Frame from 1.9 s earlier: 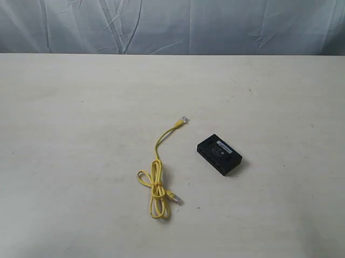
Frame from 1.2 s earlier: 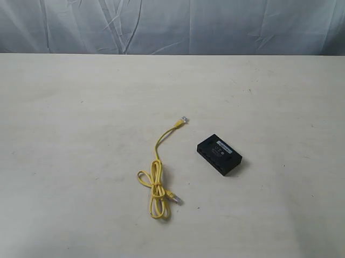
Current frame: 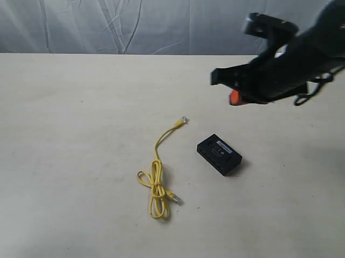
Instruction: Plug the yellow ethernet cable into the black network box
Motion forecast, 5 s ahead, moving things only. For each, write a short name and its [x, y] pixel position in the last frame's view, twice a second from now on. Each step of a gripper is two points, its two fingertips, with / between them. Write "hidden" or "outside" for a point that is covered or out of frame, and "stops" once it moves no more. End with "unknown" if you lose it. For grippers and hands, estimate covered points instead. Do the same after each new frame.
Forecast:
yellow ethernet cable: [158, 181] [158, 181] [158, 181] [158, 181] [158, 185] [175, 182] [224, 176] [287, 176] [307, 192] [294, 194] [264, 178]
black network box: [219, 154] [219, 154] [219, 154] [219, 154] [219, 154] [219, 154] [219, 154] [219, 154] [219, 154] [210, 150] [192, 141]
robot's right gripper: [228, 103]/[228, 103] [166, 115]/[166, 115] [166, 127]/[166, 127] [159, 128]/[173, 136] [161, 132]/[174, 140] [164, 139]/[166, 139] [165, 124]/[166, 124] [225, 147]/[227, 146] [239, 161]/[240, 161] [247, 166]/[248, 166] [208, 136]/[209, 136]

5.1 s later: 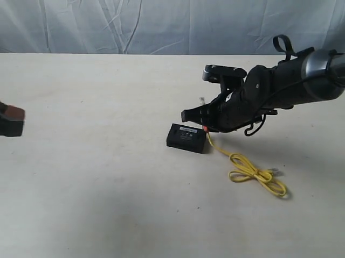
yellow ethernet cable: [252, 171] [271, 161] [298, 187] [296, 184] [295, 182] [290, 176] [281, 174] [281, 175] [281, 175] [280, 174] [277, 174]
robot's left gripper: [19, 115]/[19, 115] [117, 103]/[117, 104] [176, 104]/[176, 104] [182, 130]/[182, 130] [179, 133]/[179, 133] [169, 117]/[169, 117] [178, 133]/[178, 133] [178, 134]/[178, 134] [178, 135]/[178, 135] [177, 134]/[177, 134] [141, 96]/[142, 96]
robot's right gripper: [205, 128]/[207, 128] [212, 121]/[214, 121] [229, 170]/[230, 169] [224, 165]/[225, 164] [228, 168]/[229, 167] [226, 167]/[226, 166] [217, 173]/[218, 172] [216, 172]/[217, 171] [217, 168]/[218, 167] [211, 163]/[214, 160] [209, 141]/[212, 140]

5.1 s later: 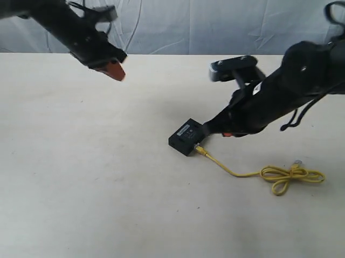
robot's left gripper: [124, 78]/[124, 78] [31, 26]/[31, 26] outside outside outside outside outside outside outside outside outside
robot's right gripper: [224, 132]/[225, 132] [285, 95]/[285, 95] [337, 87]/[337, 87] outside outside outside outside stops

